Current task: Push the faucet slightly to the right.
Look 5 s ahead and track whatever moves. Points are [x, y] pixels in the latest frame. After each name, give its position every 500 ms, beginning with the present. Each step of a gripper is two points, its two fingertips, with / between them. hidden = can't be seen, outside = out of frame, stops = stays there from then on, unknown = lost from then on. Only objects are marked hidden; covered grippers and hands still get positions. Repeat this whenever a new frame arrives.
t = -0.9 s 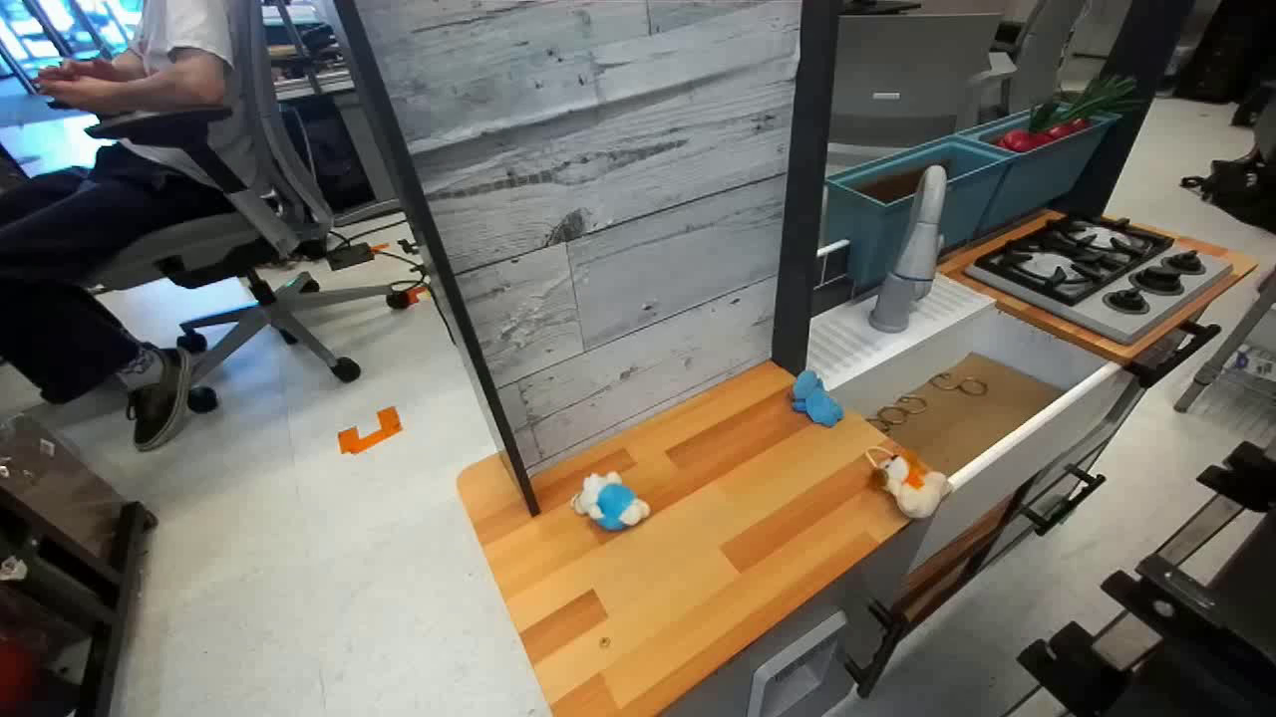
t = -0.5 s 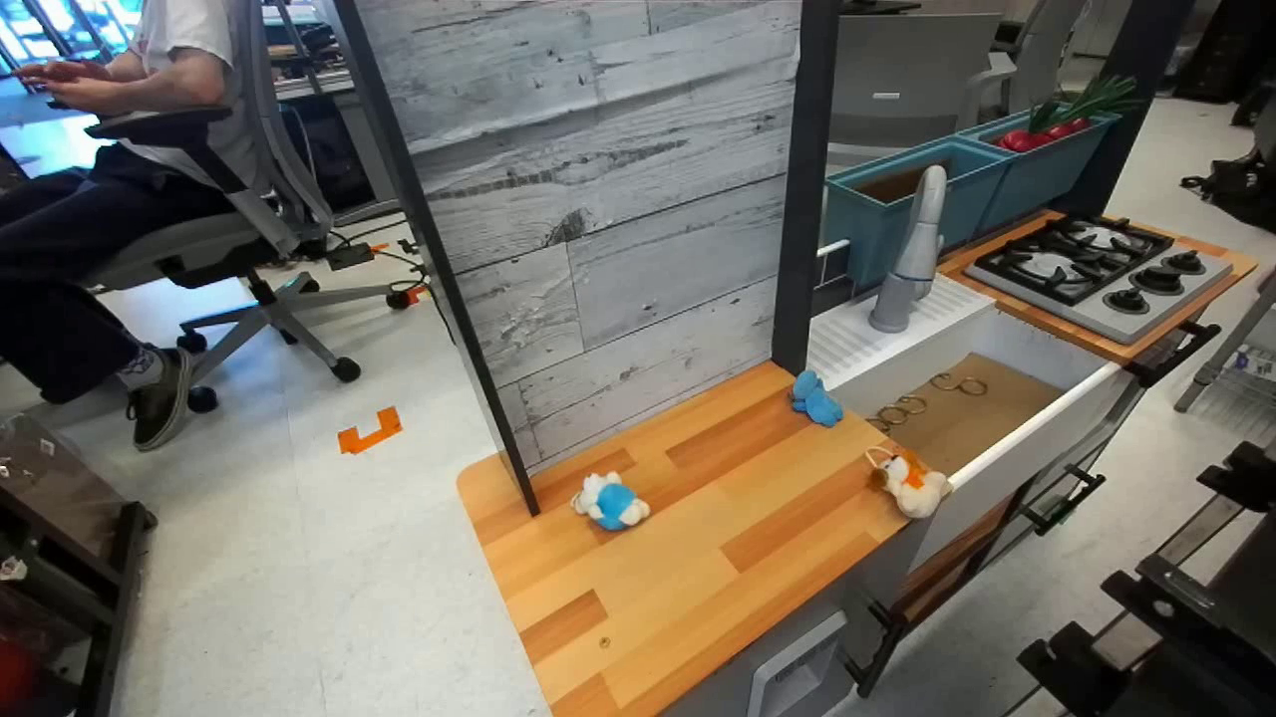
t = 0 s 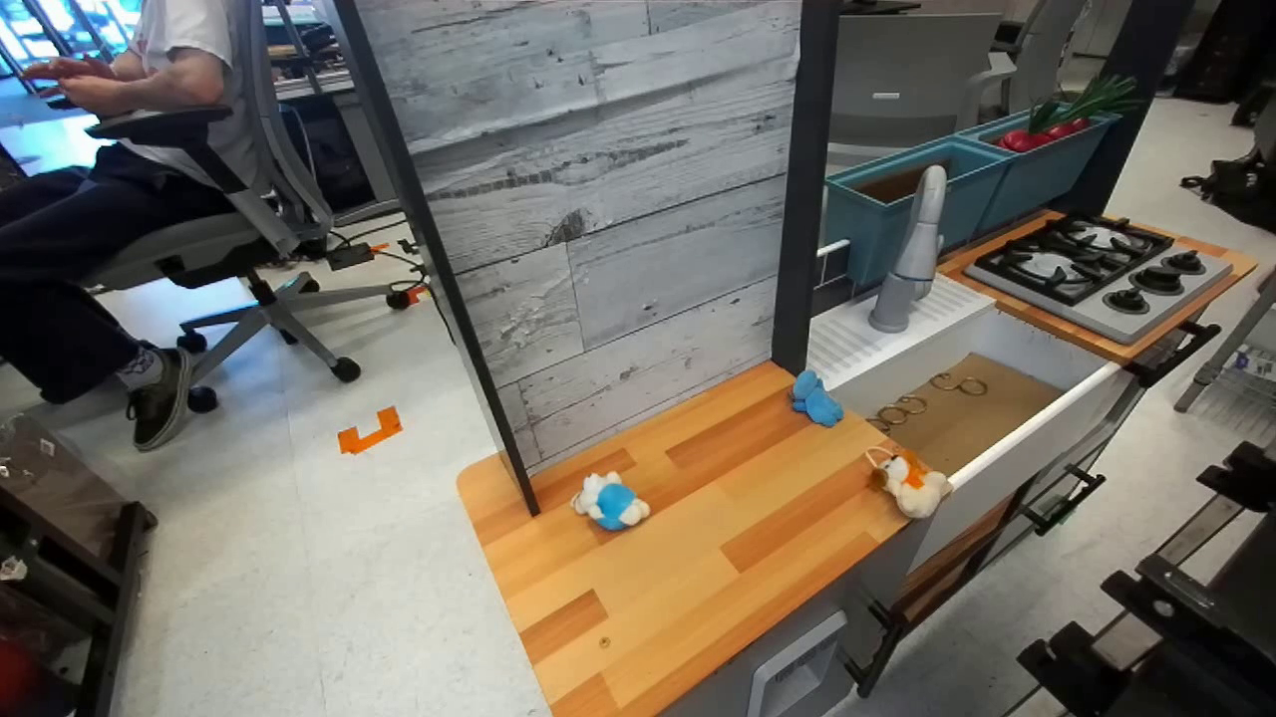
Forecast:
gripper: outside outside outside outside/[1242, 64] [1170, 132]/[1089, 176] [1051, 195]/[969, 230] [974, 220]/[892, 244] [960, 242]/[879, 262] [971, 247]/[889, 268] [963, 258]/[904, 277] [959, 261]/[921, 272]

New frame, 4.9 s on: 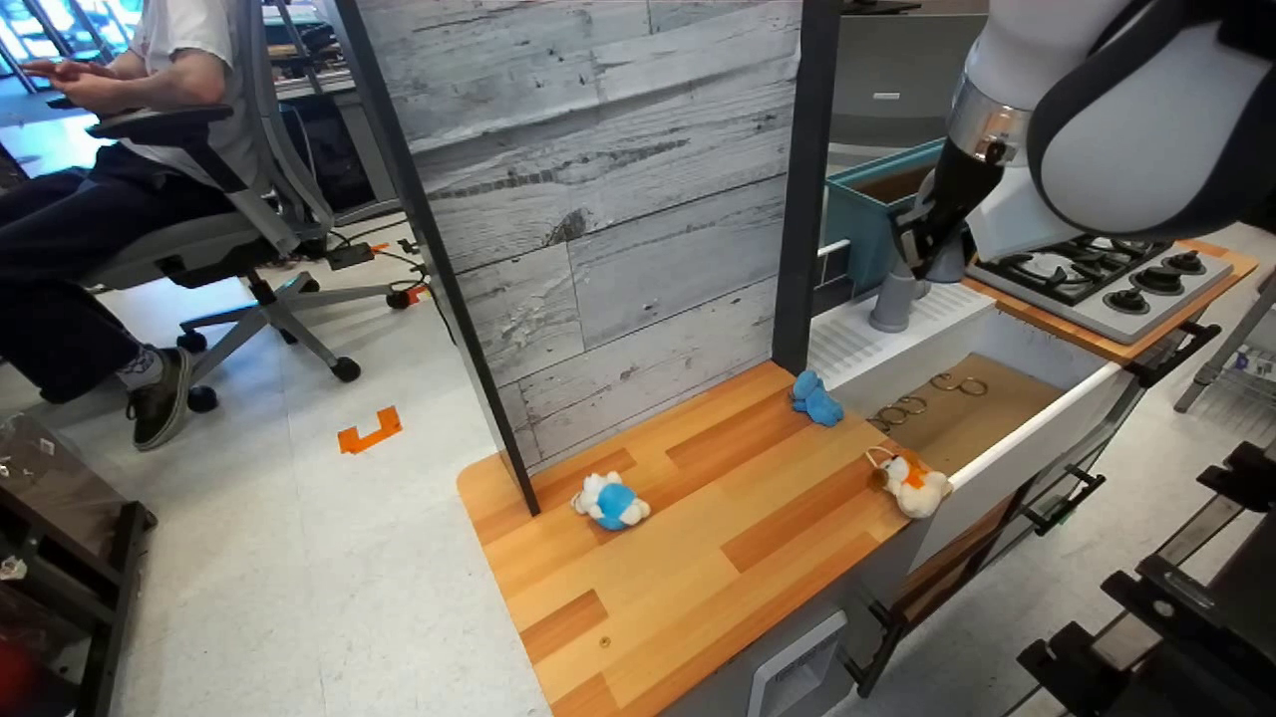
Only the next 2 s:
gripper: [957, 261]/[919, 272] [1014, 253]/[962, 267] [1052, 231]/[986, 249] [1122, 199]/[1031, 228] [1222, 164]/[1136, 196]

